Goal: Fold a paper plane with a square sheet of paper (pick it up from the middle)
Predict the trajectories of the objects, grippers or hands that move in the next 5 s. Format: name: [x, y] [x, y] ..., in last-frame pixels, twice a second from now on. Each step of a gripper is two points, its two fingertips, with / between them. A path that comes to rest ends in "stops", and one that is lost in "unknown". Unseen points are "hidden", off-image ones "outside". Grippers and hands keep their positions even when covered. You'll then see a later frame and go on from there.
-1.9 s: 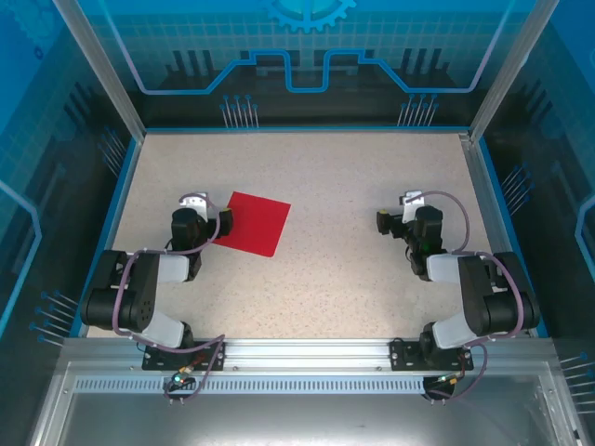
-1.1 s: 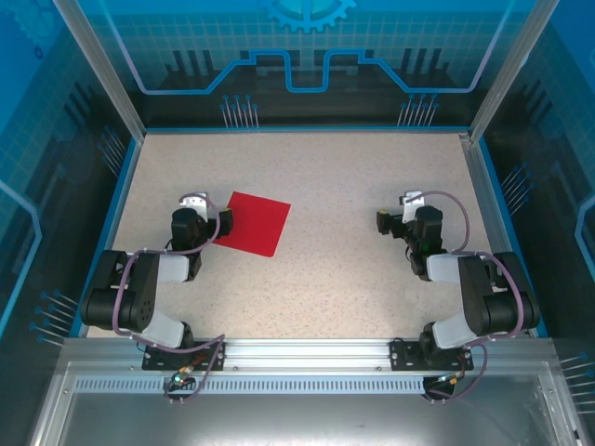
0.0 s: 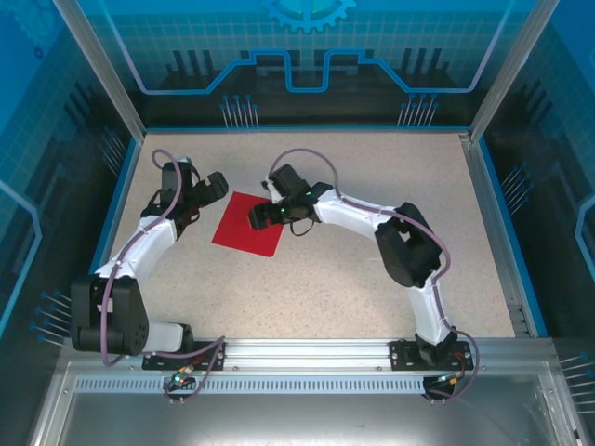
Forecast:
red paper sheet: [252, 224] [252, 224] [288, 230] [297, 231] [302, 231] [330, 221] [330, 221] [330, 221] [330, 221] [331, 221] [321, 220]
robot's left gripper: [190, 195]/[218, 182] [184, 202]/[211, 185] [186, 207]/[212, 189] [203, 210]/[227, 192] [209, 216]/[233, 197] [216, 217]/[240, 199] [219, 221]/[243, 203] stops
robot's right gripper: [254, 221]/[278, 215] [245, 250]/[261, 244] [291, 250]/[306, 246] [310, 226]/[330, 223] [291, 234]/[313, 226] [319, 221]/[341, 218] [312, 228]/[341, 224] [312, 226]/[340, 223] [313, 224]/[342, 221] [315, 225]/[340, 223] [317, 225]/[330, 224]

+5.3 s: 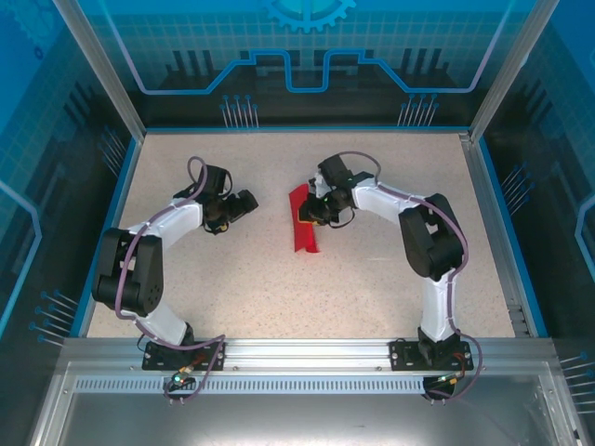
robot's left gripper: [228, 223]/[251, 207] [242, 219]/[265, 206] [259, 221]/[280, 210] [263, 223]/[284, 211] [263, 226]/[283, 213] [267, 222]/[285, 211] [278, 221]/[288, 213] [290, 216]/[293, 214] [295, 217]/[297, 216] [297, 220]/[297, 220] [296, 223]/[297, 223]
robot's right gripper: [300, 221]/[304, 222] [294, 214]/[297, 216] [307, 224]/[312, 226] [312, 227]/[320, 228] [309, 228]/[320, 229] stops

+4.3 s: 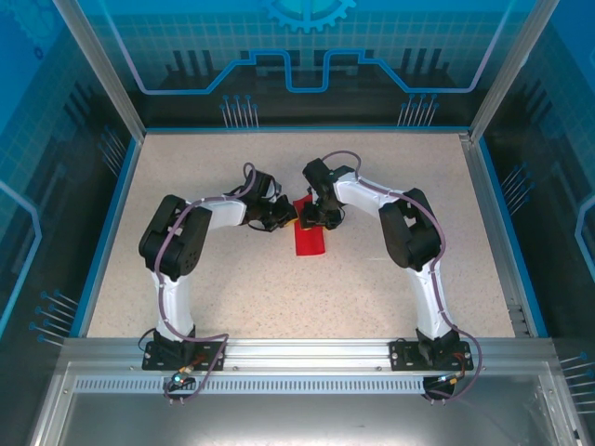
robot's right gripper: [307, 229]/[321, 229] [307, 229]/[321, 230] [307, 228]/[322, 229] [308, 215]/[317, 216] [307, 224]/[311, 225] [313, 224]/[317, 225] [314, 235]/[316, 235] [316, 236]/[317, 236] [318, 247]/[319, 247] [320, 248]/[320, 248] [308, 214]/[308, 214]

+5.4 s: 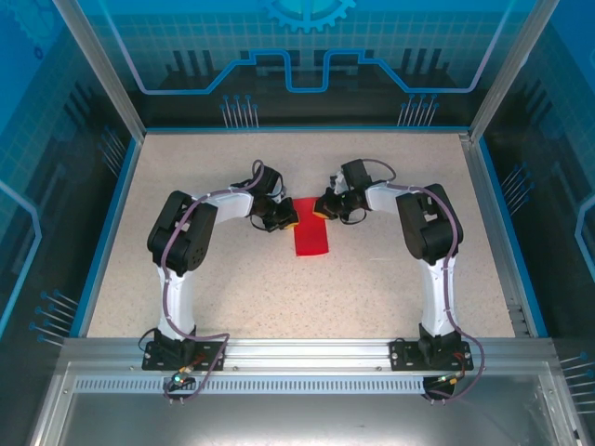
robot's left gripper: [296, 224]/[296, 224] [295, 225]/[296, 225] [295, 225]/[296, 225] [295, 224]/[295, 224] [296, 224]/[296, 224] [296, 224]/[296, 223] [318, 207]/[318, 207] [321, 214]/[321, 214] stops
robot's right gripper: [314, 212]/[314, 212] [315, 205]/[316, 206] [317, 203]/[317, 203] [324, 197]/[325, 198] [321, 223]/[322, 223] [323, 228]/[323, 228] [323, 228]/[323, 228] [322, 228]/[322, 228] [323, 236]/[323, 236] [324, 252]/[324, 252] [326, 234]/[326, 234]

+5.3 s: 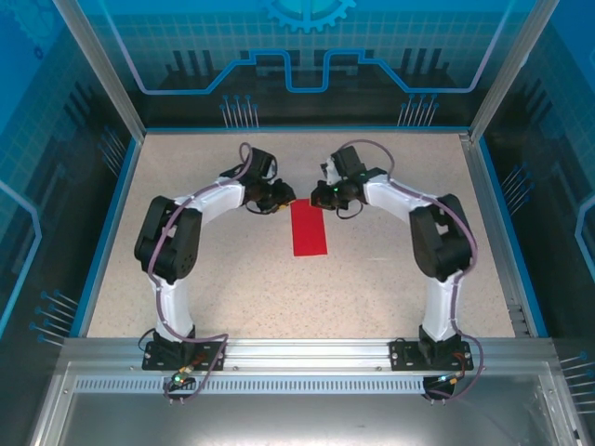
red paper sheet: [309, 227] [309, 227] [316, 232] stops
robot's left gripper: [288, 205]/[293, 201] [279, 225]/[283, 222] [308, 231]/[310, 230] [320, 252]/[320, 252] [315, 259]/[315, 259] [315, 259]/[315, 259] [314, 259]/[315, 259] [314, 259]/[315, 259] [314, 259]/[314, 259] [315, 259]/[315, 259] [298, 236]/[307, 231]
robot's right gripper: [312, 204]/[312, 204] [308, 210]/[308, 210] [331, 221]/[331, 221] [329, 238]/[329, 238] [327, 241]/[327, 241] [336, 231]/[336, 231] [350, 218]/[350, 218] [333, 218]/[333, 218] [341, 223]/[341, 223] [354, 211]/[354, 211] [330, 218]/[338, 220]

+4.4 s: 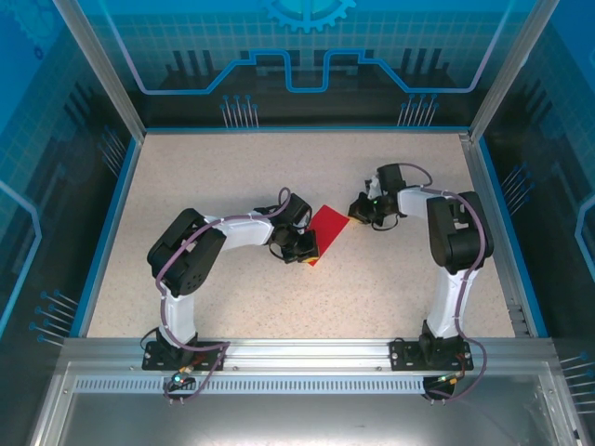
robot's left gripper: [314, 259]/[315, 259] [306, 245]/[314, 242] [285, 242]/[296, 236] [284, 246]/[296, 240] [288, 253]/[300, 247] stops
robot's right gripper: [349, 216]/[349, 216] [335, 212]/[341, 214] [328, 221]/[339, 224] [317, 211]/[326, 212] stops

